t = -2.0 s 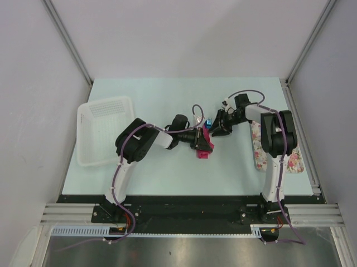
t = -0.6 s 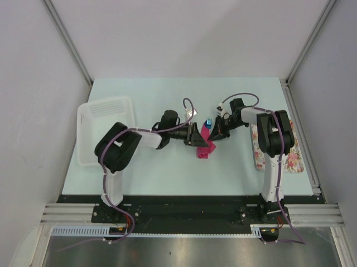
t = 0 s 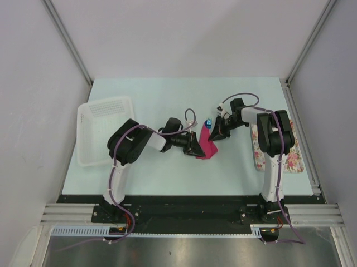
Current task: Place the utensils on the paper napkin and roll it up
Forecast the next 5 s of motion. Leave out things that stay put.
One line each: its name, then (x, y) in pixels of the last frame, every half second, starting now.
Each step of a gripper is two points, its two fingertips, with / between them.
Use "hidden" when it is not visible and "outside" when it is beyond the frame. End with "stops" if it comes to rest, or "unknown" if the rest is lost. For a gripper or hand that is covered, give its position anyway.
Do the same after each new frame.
pink napkin roll with blue utensils: (206, 143) (207, 143) (207, 143) (207, 143) (207, 143) (204, 141) (202, 139) (201, 135) (202, 126) (199, 116) (196, 123)
robot's left gripper: (205, 156)/(206, 156) (205, 156)/(205, 156) (205, 156)/(205, 155) (205, 155)/(205, 155) (205, 155)/(205, 155) (195, 139)/(200, 137) (183, 130)/(194, 129) (182, 129)/(192, 129) (174, 117)/(185, 118) (167, 94)/(177, 106) (181, 109)/(184, 125)
robot's right gripper: (209, 141)/(209, 141) (210, 136)/(211, 137) (209, 135)/(211, 136) (206, 134)/(210, 135) (208, 135)/(208, 135) (205, 133)/(205, 133) (204, 129)/(204, 129) (203, 125)/(203, 125) (202, 116)/(202, 116) (200, 103)/(200, 103) (195, 115)/(195, 115)

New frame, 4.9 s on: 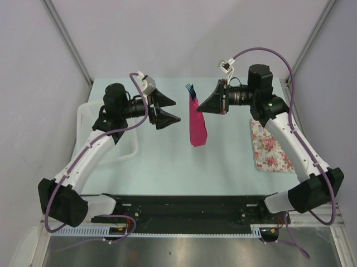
pink napkin roll with blue utensils: (196, 120) (194, 134) (193, 136) (191, 130) (188, 120) (187, 121) (185, 126) (186, 121) (187, 109) (185, 102) (184, 101)
robot's left gripper: (176, 104)/(181, 118) (189, 121)/(189, 135) (192, 125)/(192, 132) (190, 125)/(190, 125) (184, 108)/(184, 108) (184, 112)/(184, 112) (186, 120)/(186, 120) (190, 120)/(190, 120) (183, 99)/(183, 99) (185, 93)/(185, 93) (186, 95)/(186, 95)
robot's right gripper: (197, 109)/(197, 109) (192, 123)/(192, 123) (190, 124)/(190, 124) (189, 124)/(192, 115) (199, 130)/(204, 118) (202, 123)/(202, 123) (194, 129)/(194, 129) (189, 128)/(189, 128) (210, 103)/(219, 96) (196, 109)/(203, 99) (191, 117)/(194, 108)

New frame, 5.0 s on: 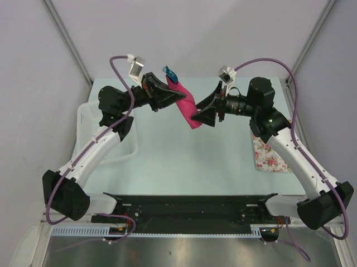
pink napkin roll with blue utensils: (184, 101) (186, 104) (186, 105) (186, 98) (186, 88) (184, 84) (181, 85) (172, 88) (132, 110) (121, 130) (124, 131)
robot's left gripper: (186, 94)/(186, 94) (189, 97)/(189, 97) (190, 99)/(190, 99) (184, 90)/(186, 96) (179, 90)/(182, 94) (185, 91)/(186, 93) (187, 93)/(187, 94) (177, 94)/(177, 94) (128, 112)/(128, 112) (123, 134)/(123, 134) (126, 136)/(126, 136)
robot's right gripper: (191, 117)/(195, 107) (187, 122)/(188, 116) (184, 124)/(184, 123) (184, 114)/(184, 113) (186, 100)/(186, 100) (179, 105)/(179, 105) (177, 105)/(177, 105) (174, 110)/(177, 104) (182, 110)/(187, 103) (185, 109)/(190, 104) (184, 109)/(190, 105)

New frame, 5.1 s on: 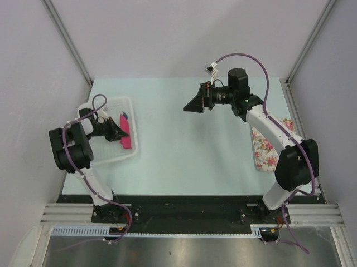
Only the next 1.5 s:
robot's left gripper: (128, 136)/(128, 136) (127, 137)/(130, 134) (118, 137)/(124, 132) (120, 123)/(131, 119)

